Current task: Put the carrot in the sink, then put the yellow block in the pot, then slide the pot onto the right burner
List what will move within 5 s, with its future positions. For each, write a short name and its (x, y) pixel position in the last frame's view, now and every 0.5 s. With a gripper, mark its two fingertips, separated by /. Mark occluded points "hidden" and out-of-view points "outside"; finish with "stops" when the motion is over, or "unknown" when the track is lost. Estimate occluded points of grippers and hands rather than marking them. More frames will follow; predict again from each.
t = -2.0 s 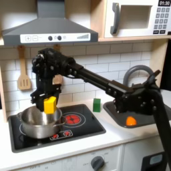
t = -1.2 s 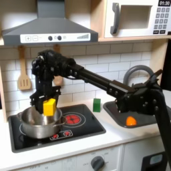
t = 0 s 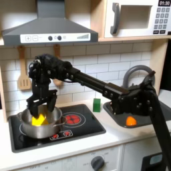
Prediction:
yellow block: (39, 121) (43, 124) stops
gripper: (35, 114)/(48, 108) (36, 113)/(49, 107) (42, 107)/(54, 100) (50, 105)/(63, 99) (63, 110)/(75, 104) (64, 119)/(76, 113) (64, 119)/(76, 113) (71, 120)/(83, 114) (72, 118)/(85, 111) (60, 114)/(74, 107) (56, 114)/(70, 109)

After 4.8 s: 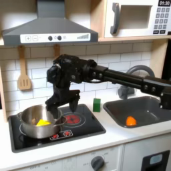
yellow block: (43, 125) (43, 125) (43, 125) (43, 125) (43, 125) (43, 125) (43, 125) (42, 126) (47, 124) (57, 120) (63, 117)
silver pot: (41, 122) (41, 122) (41, 122) (41, 122) (41, 122) (41, 122) (40, 122) (39, 123) (45, 121) (55, 117) (61, 114)
gripper: (56, 114)/(71, 108) (54, 115)/(68, 109) (51, 114)/(66, 109) (50, 115)/(64, 110) (52, 115)/(66, 111) (52, 118)/(64, 114) (57, 116)/(59, 115) (58, 116)/(59, 116) (62, 115)/(63, 115) (75, 110)/(75, 110) (78, 107)/(78, 107)

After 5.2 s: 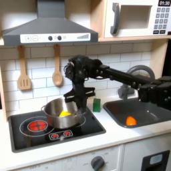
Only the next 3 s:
yellow block: (65, 116) (70, 116) (69, 117) (69, 117) (69, 118) stops
silver pot: (63, 113) (68, 112) (67, 114) (68, 114) (68, 115) stops
gripper: (80, 105)/(81, 105) (85, 104)/(85, 104) (85, 108)/(85, 108) (85, 111)/(86, 111) (86, 111)/(87, 111) (86, 112)/(91, 111) (81, 103)/(94, 100)

